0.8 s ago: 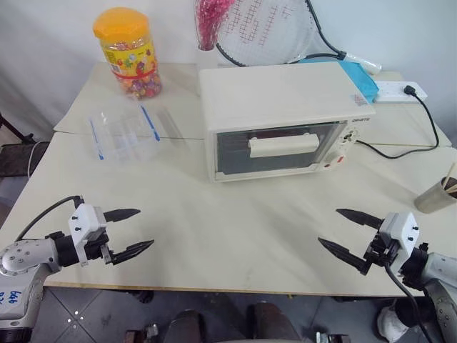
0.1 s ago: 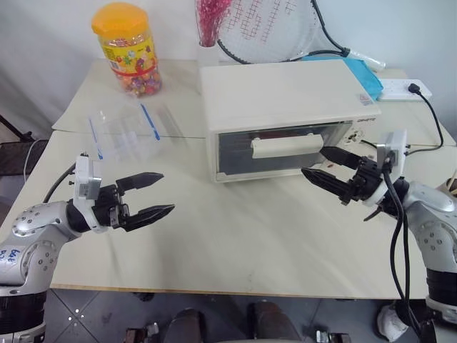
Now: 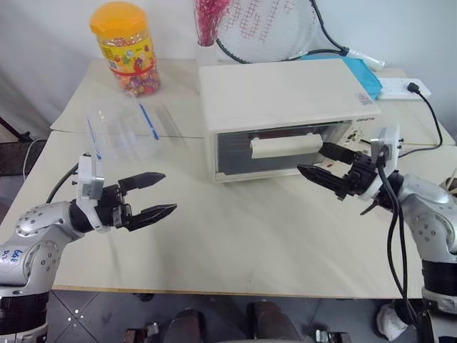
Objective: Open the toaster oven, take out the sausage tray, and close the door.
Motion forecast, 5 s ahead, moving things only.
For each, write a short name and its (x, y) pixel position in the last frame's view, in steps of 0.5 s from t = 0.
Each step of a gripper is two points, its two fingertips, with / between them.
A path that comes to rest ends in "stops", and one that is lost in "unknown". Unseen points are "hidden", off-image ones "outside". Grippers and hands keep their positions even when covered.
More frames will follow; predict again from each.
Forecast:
glass toaster oven door with white handle: (276, 151) (279, 168) (285, 171) (289, 197) (286, 200) (282, 203) (279, 203) (278, 202) (274, 199) (275, 199) (278, 199)
metal tray with red sausages: (266, 131) (266, 131) (272, 131) (280, 132) (277, 131) (273, 131) (269, 130) (267, 130) (266, 132) (269, 148) (272, 168)
left gripper: (166, 175)/(177, 205) (168, 154)/(181, 178) (228, 149)/(228, 154) (244, 192)/(245, 195) (223, 190)/(229, 204) (209, 186)/(220, 211) (214, 176)/(227, 207) (227, 163)/(239, 195) (235, 147)/(248, 179) (230, 153)/(239, 175) (220, 165)/(226, 174)
right gripper: (315, 147)/(296, 166) (309, 181)/(294, 209) (316, 184)/(296, 214) (351, 218)/(329, 242) (314, 167)/(308, 180) (286, 136)/(290, 142) (274, 136)/(278, 143) (268, 141)/(271, 146) (269, 146)/(272, 150) (273, 165)/(276, 169) (278, 187)/(280, 192)

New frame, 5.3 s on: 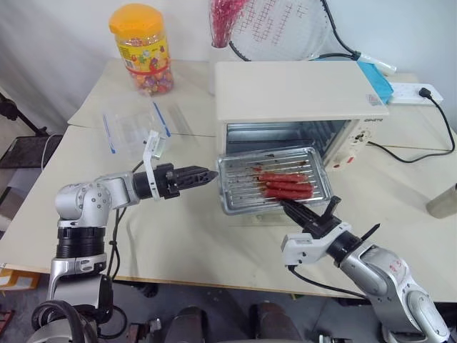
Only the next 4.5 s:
glass toaster oven door with white handle: (280, 199) (278, 199) (277, 199) (275, 198) (278, 198) (283, 178) (290, 149) (295, 150) (297, 149) (291, 148)
metal tray with red sausages: (274, 179) (255, 186) (236, 191) (208, 198) (160, 207) (143, 203) (162, 208) (210, 225) (271, 229) (267, 227)
left gripper: (215, 171)/(218, 174) (213, 186)/(212, 188) (204, 196)/(204, 199) (184, 209)/(184, 212) (145, 224)/(146, 228) (131, 222)/(132, 227) (143, 223)/(144, 228) (181, 228)/(181, 232) (243, 221)/(241, 223) (234, 217)/(229, 218)
right gripper: (281, 201)/(283, 205) (279, 206)/(280, 214) (282, 209)/(280, 222) (301, 210)/(297, 225) (333, 215)/(333, 221) (338, 188)/(339, 191) (354, 169)/(348, 180) (362, 213)/(345, 241) (376, 245)/(350, 283) (363, 237)/(338, 275)

